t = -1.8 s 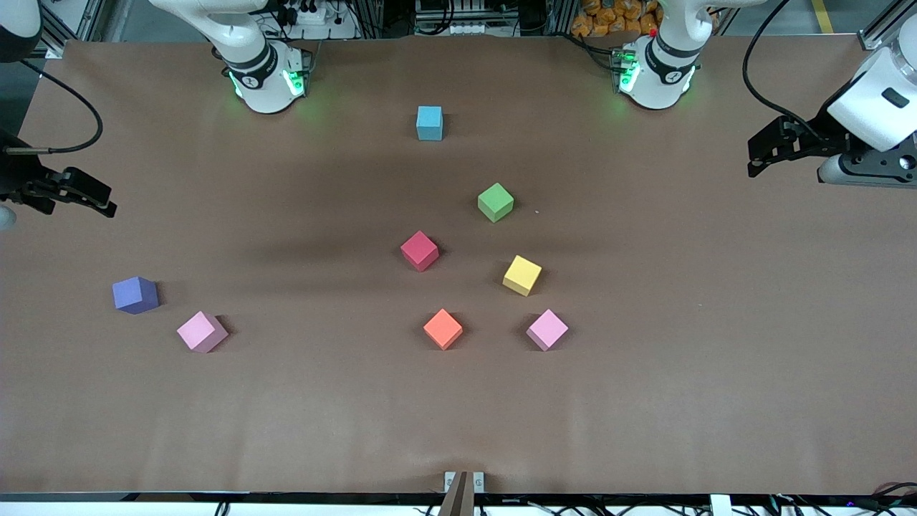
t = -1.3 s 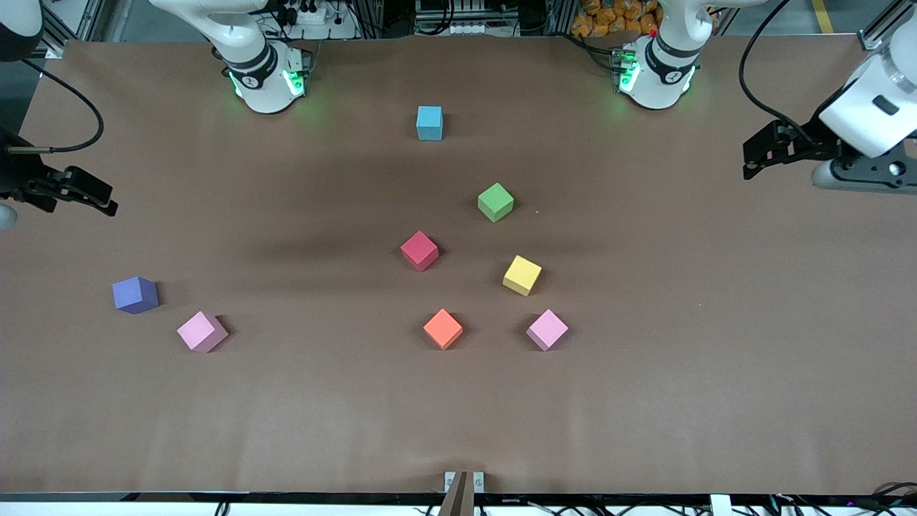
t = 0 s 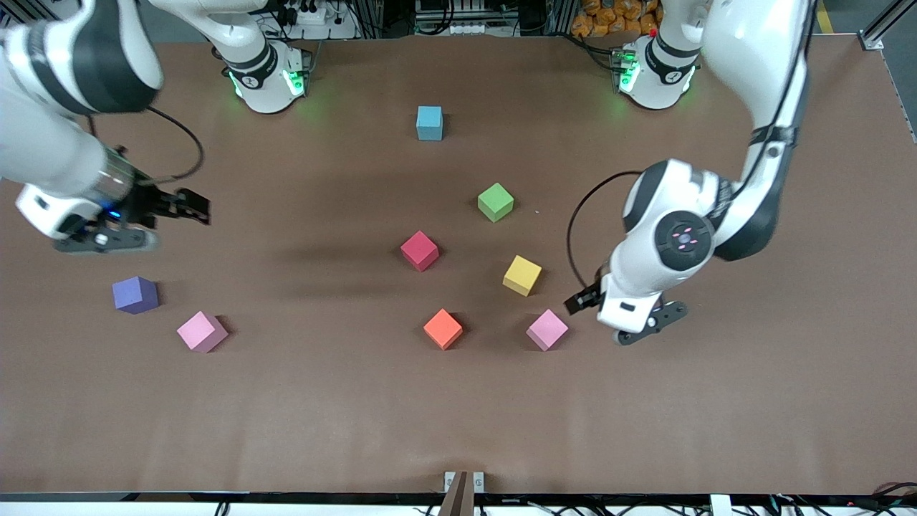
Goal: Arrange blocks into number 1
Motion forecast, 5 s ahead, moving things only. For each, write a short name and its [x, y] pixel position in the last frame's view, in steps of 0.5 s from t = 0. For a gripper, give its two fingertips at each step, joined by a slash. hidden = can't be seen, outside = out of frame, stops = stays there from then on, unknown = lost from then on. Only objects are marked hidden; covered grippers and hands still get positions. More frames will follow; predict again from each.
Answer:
red block: [420, 251] [420, 251] [420, 251] [420, 251] [420, 251] [420, 251] [423, 250] [420, 239] [427, 200] [430, 170] [429, 159]
pink block: [547, 330] [547, 330] [547, 330] [547, 330] [551, 334] [562, 340] [573, 342] [576, 343] [576, 343] [575, 341] [569, 338]
robot's left gripper: [577, 308]/[615, 288] [548, 339]/[578, 313] [540, 344]/[569, 319] [535, 339]/[563, 316] [542, 341]/[561, 326] [553, 350]/[572, 334] [560, 350]/[581, 334] stops
robot's right gripper: [157, 224]/[206, 220] [260, 246]/[303, 254] [341, 243]/[372, 266] [377, 240]/[407, 262] [389, 241]/[419, 261] [392, 244]/[421, 264] [403, 247]/[427, 264] [410, 233]/[431, 241] [419, 196]/[441, 197] [418, 173]/[439, 171] [415, 163]/[436, 161]

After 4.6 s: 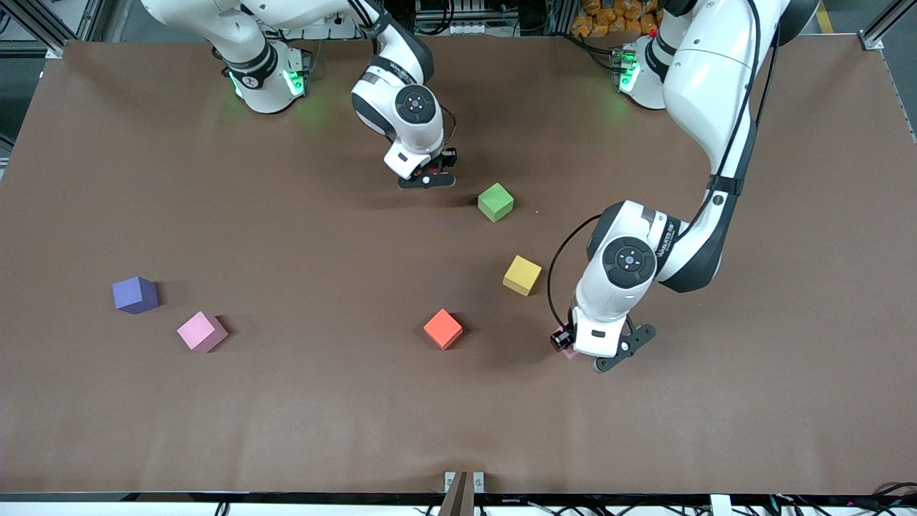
red block: [430, 165] [429, 158] [429, 151] [428, 145] [428, 145] [428, 145] hidden hidden hidden [428, 145] hidden
pink block: [575, 341] [567, 338] [560, 334] [552, 331] [541, 321] [509, 298] hidden [437, 198] [434, 196] [428, 186] hidden
robot's left gripper: [564, 347]/[585, 332] [562, 346]/[583, 331] [558, 344]/[579, 329] [542, 337]/[565, 323] [535, 329]/[558, 317] [499, 301]/[523, 292] [435, 239]/[459, 234] [422, 200]/[445, 198] [422, 196]/[445, 195] [415, 184]/[437, 184] [414, 176]/[436, 177]
robot's right gripper: [417, 170]/[438, 168] [415, 163]/[436, 161] [420, 155]/[440, 153] [418, 153]/[439, 151] [404, 170]/[439, 170] [349, 208]/[389, 213] [258, 228]/[301, 239] [215, 232]/[258, 246] [195, 235]/[239, 249] stops

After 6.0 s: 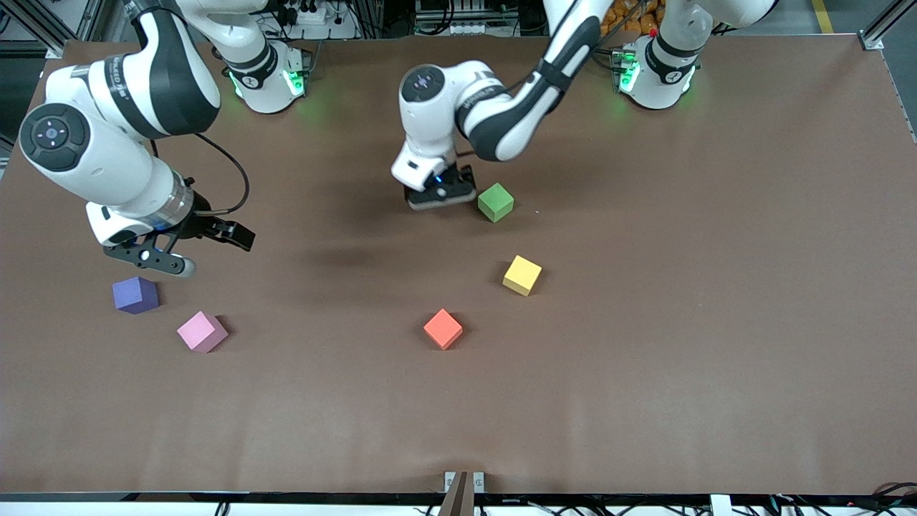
green block: [496, 202] [496, 202] [496, 202] [496, 202] [496, 202] [496, 202] [496, 202] [496, 203] [478, 218] [452, 219] [424, 214]
yellow block: [521, 275] [521, 275] [521, 275] [521, 275] [521, 275] [521, 275] [521, 276] [532, 289] stops
robot's left gripper: [423, 209]/[461, 201] [482, 270]/[515, 249] [507, 278]/[536, 253] [509, 280]/[531, 251] [514, 287]/[533, 257] [517, 293]/[536, 263] [519, 291]/[533, 269] [532, 307]/[545, 287] stops
robot's right gripper: [204, 234]/[248, 246] [242, 233]/[285, 246] [326, 220]/[363, 238] [412, 193]/[443, 216] [450, 185]/[476, 209] [467, 188]/[491, 213] [479, 187]/[503, 211] [482, 195]/[503, 214] [469, 213]/[489, 224] [414, 233]/[437, 237] [401, 218]/[424, 219]

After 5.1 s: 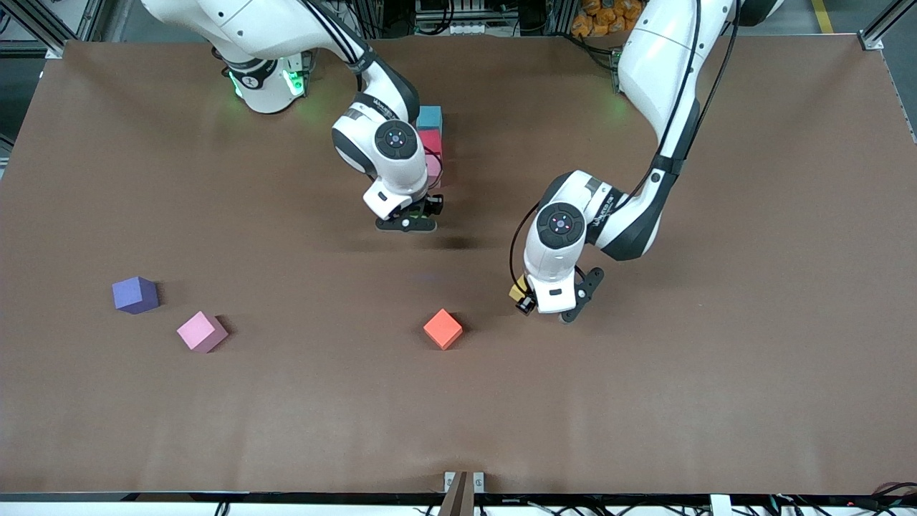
green block: [418, 214] [423, 203] [426, 196] [426, 194] [426, 193] hidden hidden hidden hidden hidden [426, 193]
yellow block: [529, 291] [527, 290] [526, 289] [519, 285] [516, 282] hidden hidden hidden [424, 223] stops
robot's left gripper: [529, 308]/[543, 289] [528, 308]/[542, 288] [526, 307]/[540, 287] [521, 303]/[536, 285] [509, 300]/[528, 284] [475, 281]/[497, 269] [433, 259]/[456, 253] [417, 243]/[439, 241] [412, 235]/[435, 234] [407, 231]/[440, 230] [421, 254]/[459, 250]
robot's right gripper: [403, 216]/[425, 216] [410, 209]/[432, 209] [414, 203]/[436, 203] [414, 200]/[436, 200] [404, 212]/[441, 214] [309, 245]/[349, 258] [163, 238]/[209, 253] [83, 221]/[135, 235] [76, 214]/[129, 228] [75, 214]/[128, 228] [84, 216]/[136, 224]

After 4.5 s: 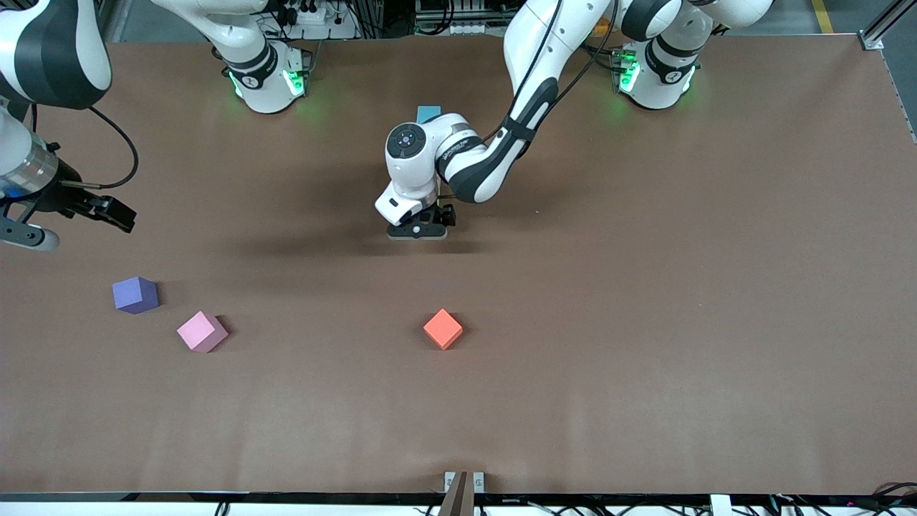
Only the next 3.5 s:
robot's left gripper: [407, 231]/[441, 230] [422, 255]/[460, 251] [540, 325]/[585, 309] [622, 334]/[668, 317] [688, 283]/[737, 273] [741, 230]/[799, 224] [750, 194]/[815, 198] [753, 182]/[819, 186]
robot's right gripper: [75, 214]/[128, 228] [84, 216]/[136, 224] [78, 210]/[134, 211] [77, 200]/[133, 199] [79, 192]/[134, 191] [75, 191]/[131, 190] stops

